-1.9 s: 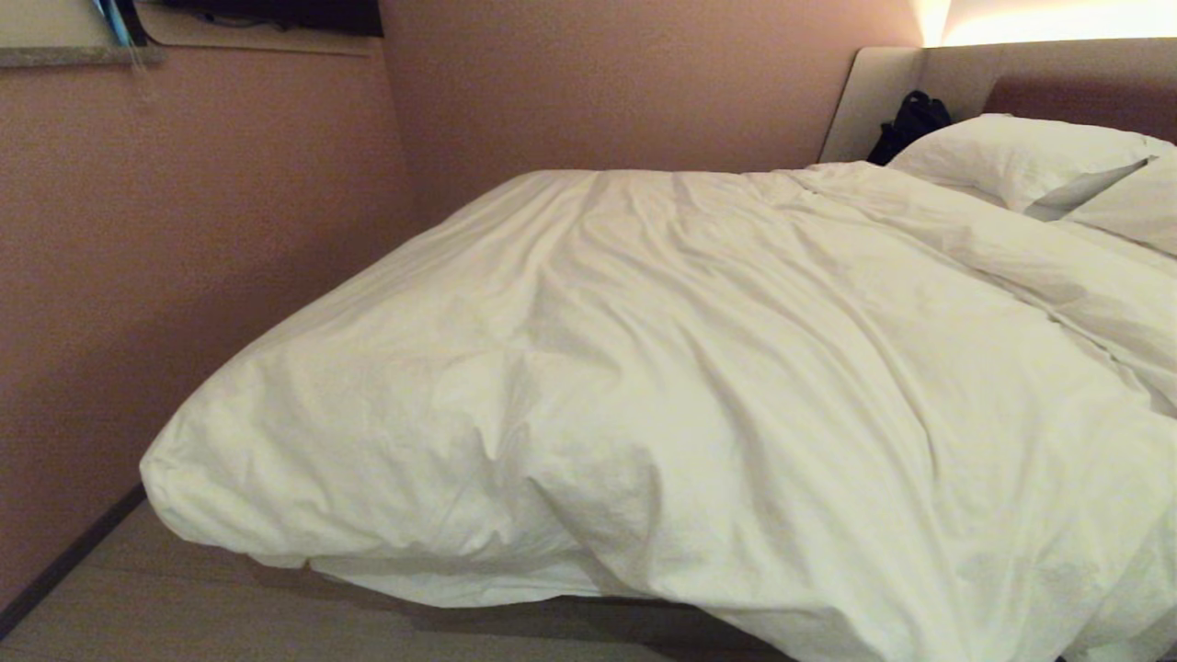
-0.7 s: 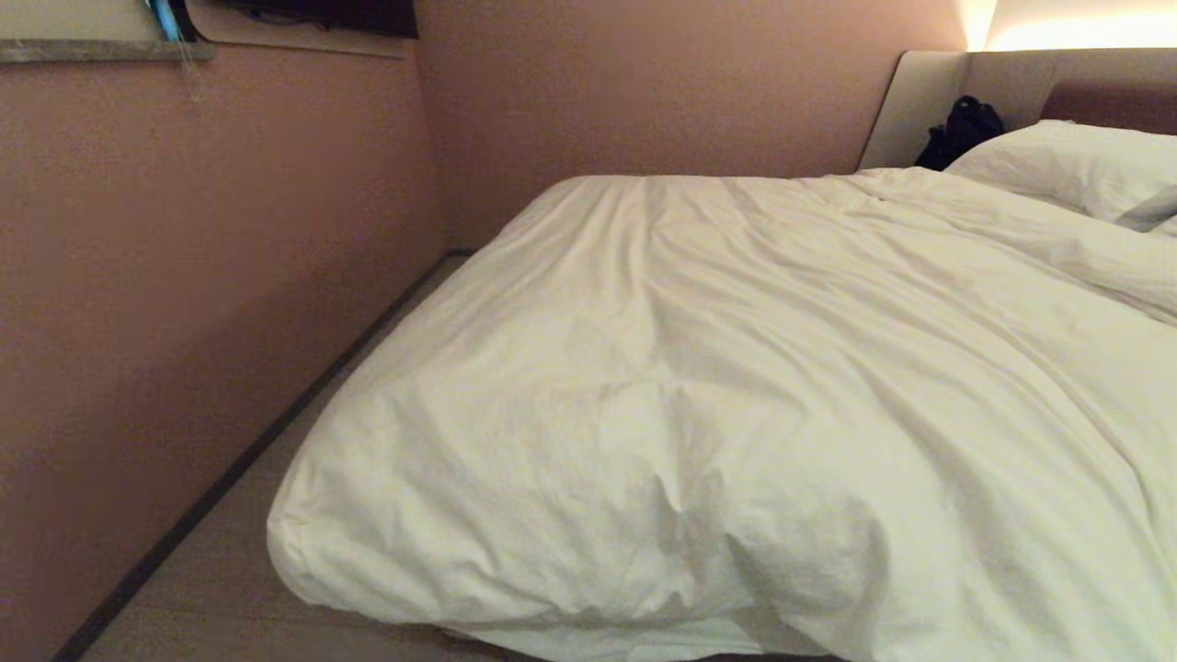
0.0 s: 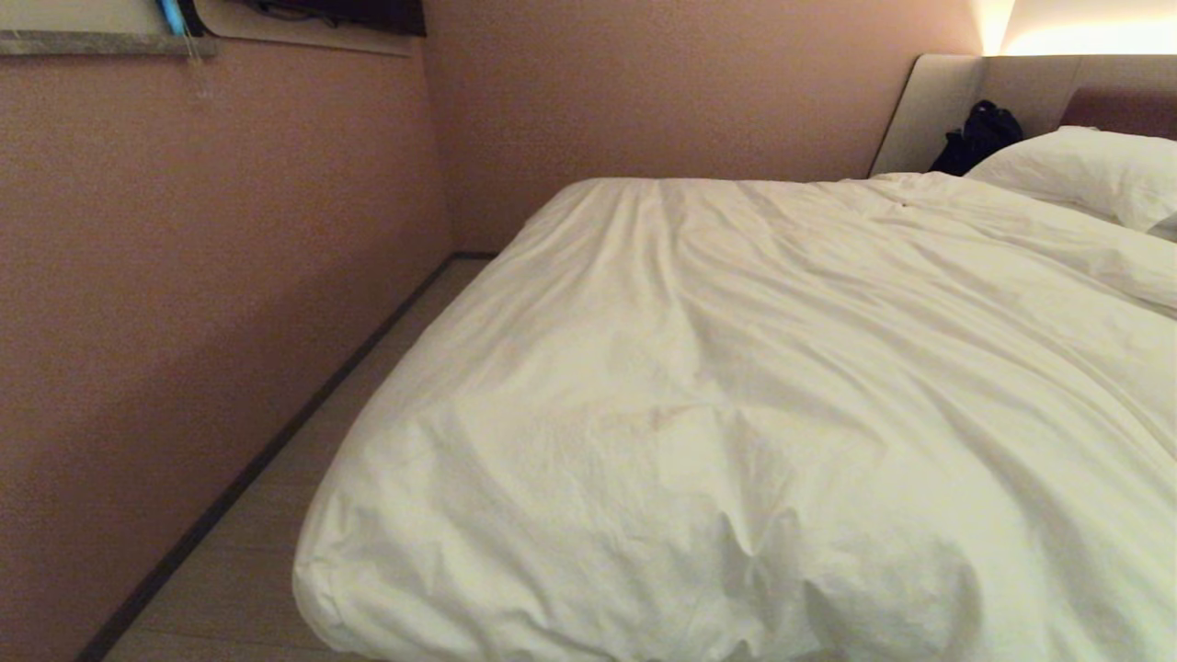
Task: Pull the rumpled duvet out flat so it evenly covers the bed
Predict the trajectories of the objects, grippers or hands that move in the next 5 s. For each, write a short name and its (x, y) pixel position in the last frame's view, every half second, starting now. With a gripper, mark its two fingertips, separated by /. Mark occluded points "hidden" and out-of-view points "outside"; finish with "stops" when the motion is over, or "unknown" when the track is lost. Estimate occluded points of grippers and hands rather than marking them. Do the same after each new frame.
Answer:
robot's left gripper: outside outside outside outside outside outside outside outside (77, 605)/(80, 604) (273, 540)/(275, 539) (317, 583)/(320, 582)

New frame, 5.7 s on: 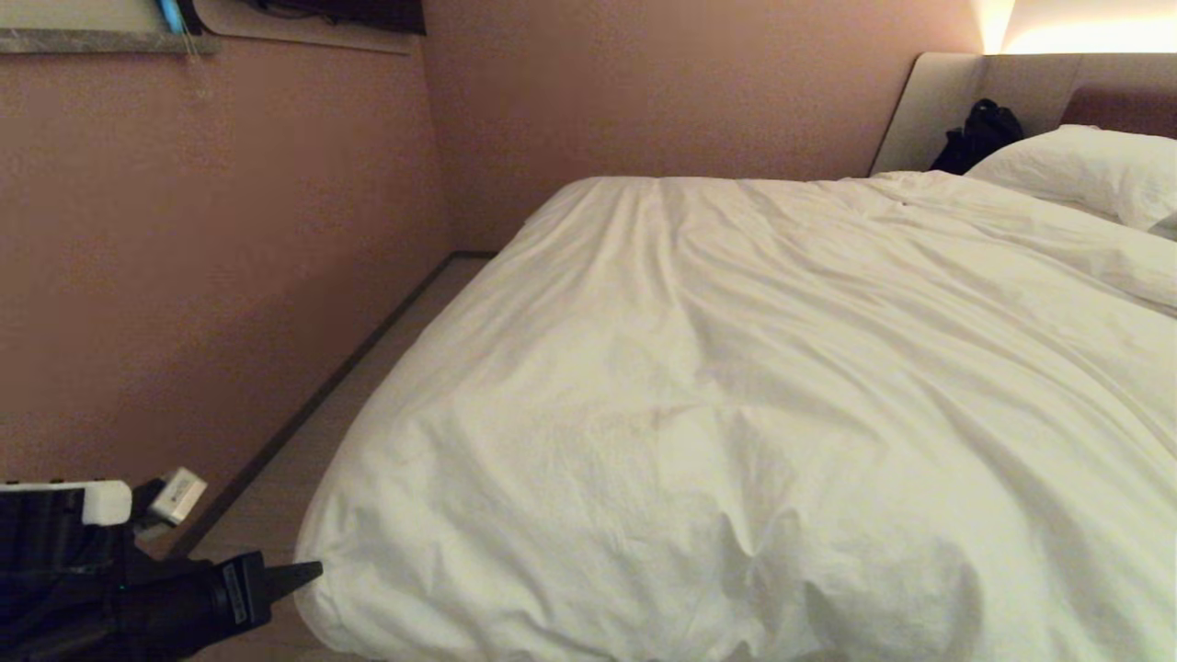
white duvet: (793, 417) (793, 417) (793, 417) (793, 417) (793, 417) (792, 417) (787, 417) (761, 416) (766, 420) (780, 423) (780, 423)
robot's left gripper: (279, 582)/(319, 564) (283, 575)/(346, 550) (298, 574)/(367, 551) (311, 589)/(382, 565) (328, 566)/(363, 552) (342, 548)/(344, 548) (313, 533)/(315, 532) (223, 491)/(225, 490) (139, 423)/(141, 423) (94, 439)/(96, 438) (103, 513)/(106, 512)

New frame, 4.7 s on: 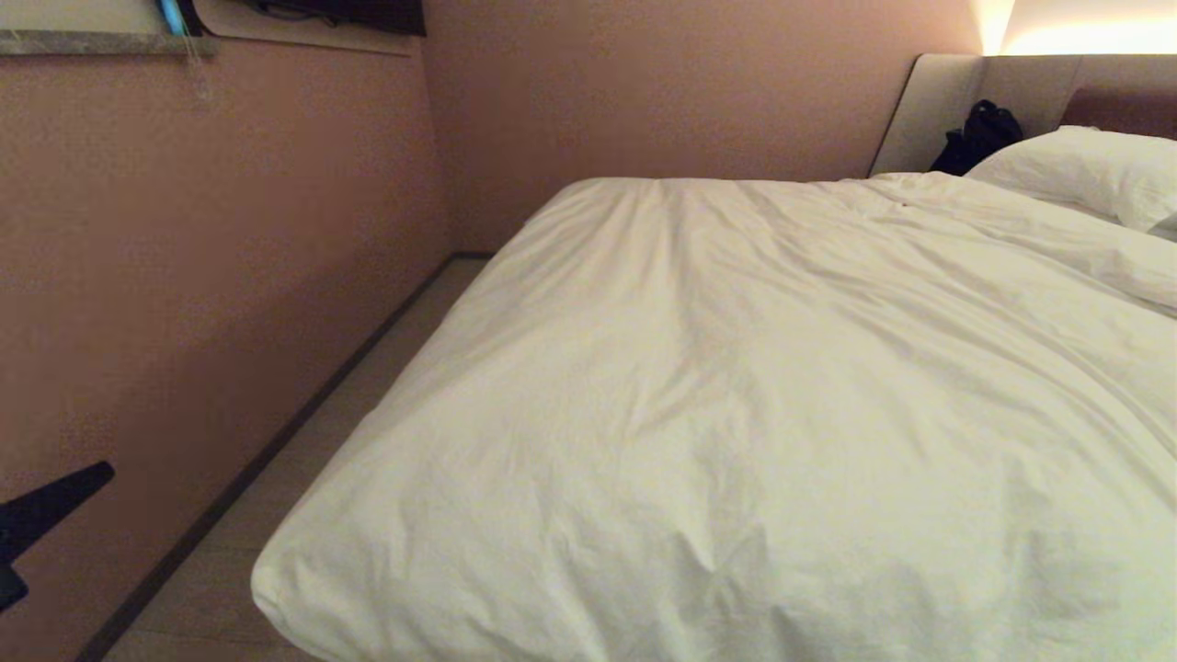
robot's left gripper: (105, 464)/(107, 463) (113, 534)/(115, 532) (149, 592)/(152, 589) (138, 637)/(141, 636) (132, 651)/(135, 649) outside outside outside outside outside outside

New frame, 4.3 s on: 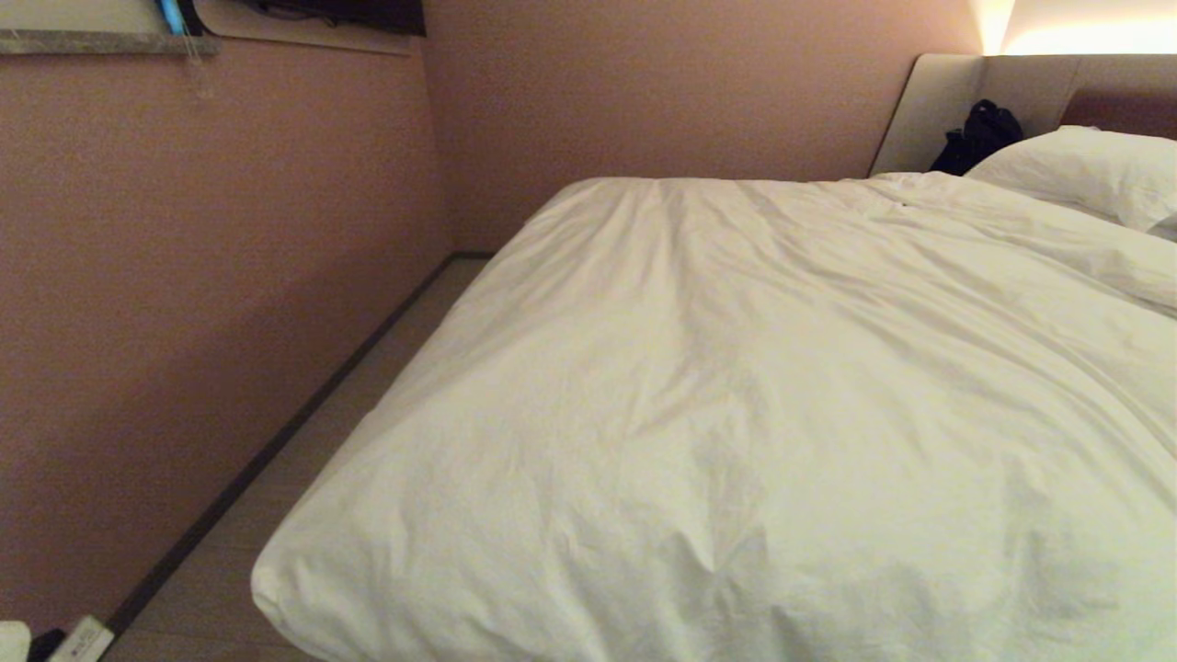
robot's left gripper: outside outside outside outside outside (325, 656)/(327, 656) (286, 614)/(289, 613) (250, 538)/(252, 536) (263, 543)/(272, 534) (231, 541)/(268, 493) (245, 541)/(288, 484)

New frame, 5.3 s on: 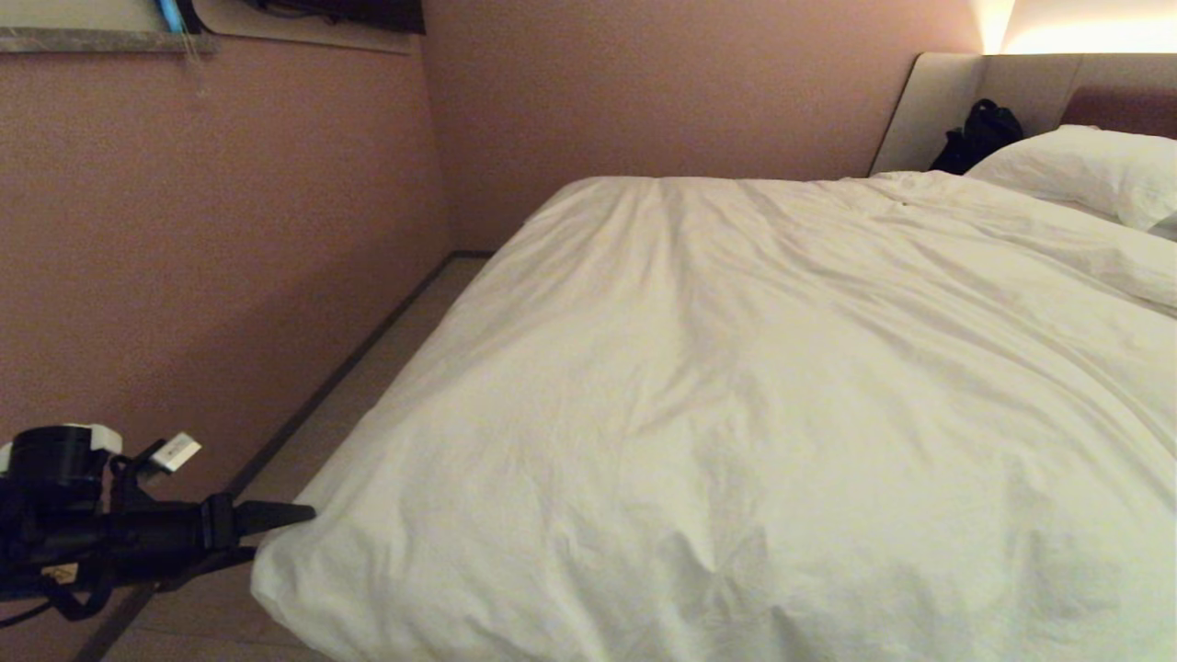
robot's left gripper: (263, 552)/(315, 514) (290, 546)/(334, 515) (313, 550)/(358, 522) (339, 555)/(384, 530) (343, 555)/(381, 534) (360, 544)/(362, 543) (375, 507)/(376, 506) (465, 481)/(467, 480) (553, 554)/(556, 555) (600, 633)/(603, 635) (607, 643)/(609, 645)

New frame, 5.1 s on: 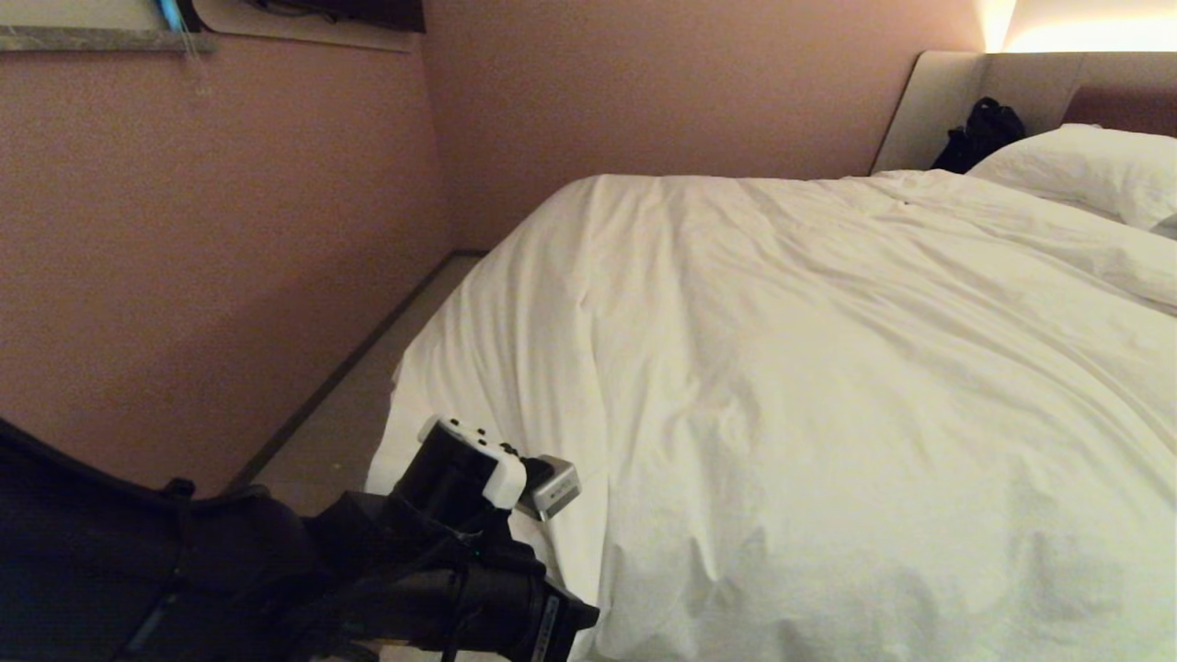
robot's left gripper: (607, 640)/(609, 642) (573, 540)/(585, 543) (554, 484)/(612, 486) (481, 382)/(554, 363) (473, 359)/(553, 344) (489, 366)/(568, 352) (483, 439)/(562, 436) (454, 418)/(537, 413) (400, 395)/(492, 385) (334, 380)/(435, 363) (270, 409)/(315, 399)

